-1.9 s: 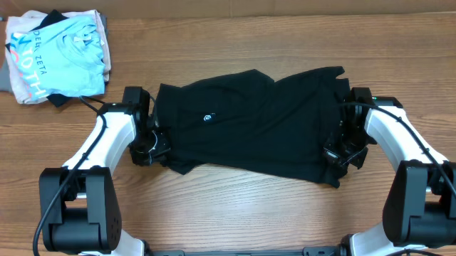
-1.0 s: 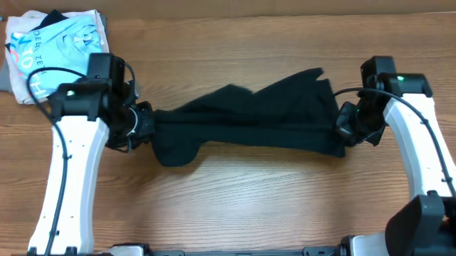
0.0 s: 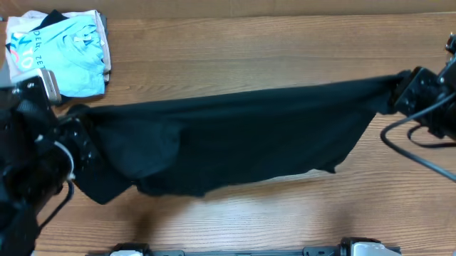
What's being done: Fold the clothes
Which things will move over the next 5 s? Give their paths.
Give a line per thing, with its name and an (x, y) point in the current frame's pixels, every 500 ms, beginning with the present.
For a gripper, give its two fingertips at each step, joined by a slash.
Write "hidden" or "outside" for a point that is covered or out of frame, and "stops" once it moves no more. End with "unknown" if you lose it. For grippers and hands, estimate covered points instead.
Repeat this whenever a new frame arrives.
black t-shirt: (228, 138) (233, 124) (237, 112) stops
robot's left gripper: (91, 118)/(91, 117) (119, 60)/(138, 52) (128, 89)/(159, 80) (111, 91)/(148, 79) (113, 122)/(154, 111) (147, 154)/(180, 145) (160, 170)/(187, 161) (167, 174)/(184, 168) (171, 173)/(179, 170) stops
robot's right gripper: (396, 86)/(396, 86) (352, 36)/(368, 46) (331, 54)/(363, 72) (339, 67)/(373, 87) (362, 85)/(398, 107) (335, 98)/(368, 115) (335, 102)/(366, 119) (332, 114)/(362, 130) (328, 123)/(347, 134) (323, 122)/(340, 132) (322, 125)/(337, 135)

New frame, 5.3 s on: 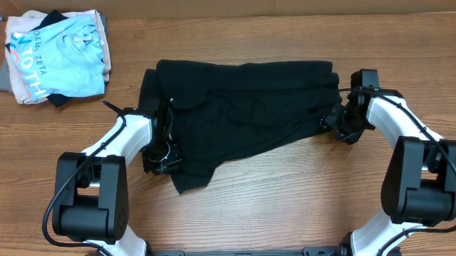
black t-shirt: (237, 112) (237, 112) (237, 113) (242, 118) (249, 126) (253, 137) (255, 142) stops
robot's left gripper: (172, 173)/(178, 171) (172, 173)/(178, 171) (175, 172)/(175, 172) (173, 177)/(173, 177) (170, 184)/(170, 184) (168, 195)/(168, 195) (156, 199)/(182, 189) (165, 149)/(189, 141) (170, 128)/(191, 121) (166, 123)/(188, 116) (170, 122)/(190, 117)
robot's right gripper: (322, 127)/(336, 137) (325, 129)/(335, 136) (329, 133)/(330, 133) (349, 149)/(349, 149) (367, 157)/(367, 157) (371, 173)/(371, 173) (361, 154)/(388, 183) (344, 130)/(371, 156) (345, 129)/(367, 149) (336, 102)/(359, 118) (333, 93)/(359, 106)

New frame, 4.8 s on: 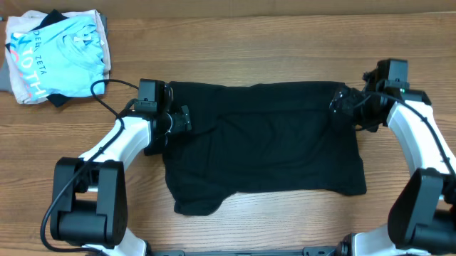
robot's left gripper: (168, 126)/(190, 119) (175, 118)/(191, 114) (183, 116)/(184, 116) (172, 115)/(172, 115) (172, 115)/(173, 114) (173, 115)/(173, 115) (172, 102)/(172, 102) (171, 116)/(172, 115) (168, 133)/(168, 133) (178, 99)/(178, 99) (189, 116)/(189, 116)
robot's right gripper: (329, 103)/(356, 116) (334, 92)/(359, 104) (336, 84)/(360, 96) (335, 91)/(361, 103) (336, 100)/(351, 108) (343, 103)/(343, 103) (362, 97)/(362, 97) (361, 108)/(361, 108) (350, 109)/(372, 124) (354, 89)/(363, 95) (331, 96)/(331, 97)

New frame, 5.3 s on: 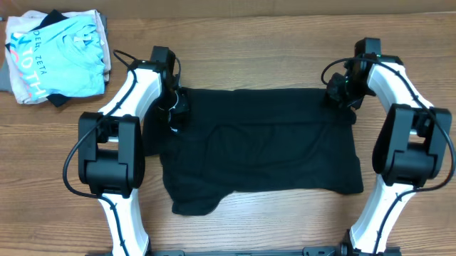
black t-shirt: (252, 143) (244, 136) (233, 127) (229, 124) (229, 124) (229, 124) (227, 120) stops
robot's left gripper: (182, 117)/(182, 117) (176, 102)/(176, 102) (167, 93)/(168, 93) (156, 76)/(159, 75) (160, 86)/(161, 86) (159, 99)/(159, 99) (153, 93)/(156, 92) (139, 64)/(171, 55) (124, 52)/(160, 40) (106, 101)/(148, 87) (126, 173)/(161, 158)
robot's right gripper: (329, 102)/(329, 102) (332, 94)/(332, 94) (350, 89)/(350, 89) (359, 67)/(359, 67) (310, 99)/(310, 99) (313, 101)/(313, 101) (322, 94)/(322, 94) (340, 68)/(362, 79) (351, 46)/(384, 65) (353, 73)/(391, 93) (334, 126)/(367, 146)

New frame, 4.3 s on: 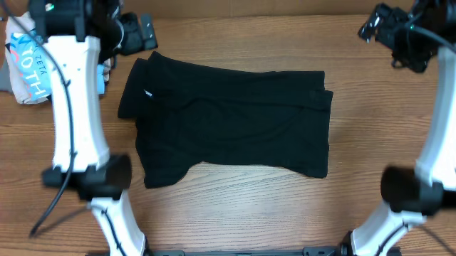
robot's left gripper: (114, 59)/(153, 46) (118, 155)/(157, 141) (126, 183)/(154, 166) (131, 188)/(157, 174) (150, 179)/(150, 179) (150, 179)/(150, 179) (150, 179)/(150, 179) (150, 179)/(150, 179) (150, 179)/(150, 179) (149, 184)/(149, 184) (148, 159)/(149, 159)
robot's right gripper: (358, 41)/(394, 61) (336, 113)/(370, 132) (328, 139)/(360, 159) (324, 137)/(355, 157) (320, 148)/(346, 166) (312, 167)/(332, 184) (313, 167)/(331, 183) (305, 175)/(319, 186) (314, 178)/(315, 178) (327, 180)/(327, 180) (336, 149)/(336, 149)

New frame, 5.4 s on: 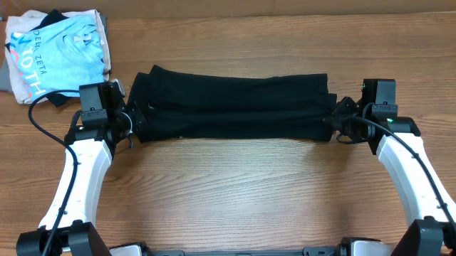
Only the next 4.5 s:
black t-shirt: (233, 107) (232, 105) (232, 105) (232, 105) (232, 105) (231, 105) (230, 105) (227, 107) (224, 112) (221, 116)
robot's left gripper: (143, 119)/(143, 119) (150, 101)/(156, 98) (134, 110)/(156, 98) (168, 115)/(168, 115) (181, 114)/(181, 114) (180, 89)/(184, 87) (168, 84)/(175, 81) (170, 119)/(170, 119) (161, 127)/(161, 127) (151, 138)/(151, 138)
robot's right gripper: (333, 120)/(333, 120) (330, 103)/(330, 103) (323, 93)/(348, 112) (318, 93)/(331, 100) (310, 100)/(323, 107) (310, 100)/(323, 107) (311, 100)/(322, 106) (304, 116)/(304, 116) (306, 122)/(306, 122) (313, 131)/(313, 131)

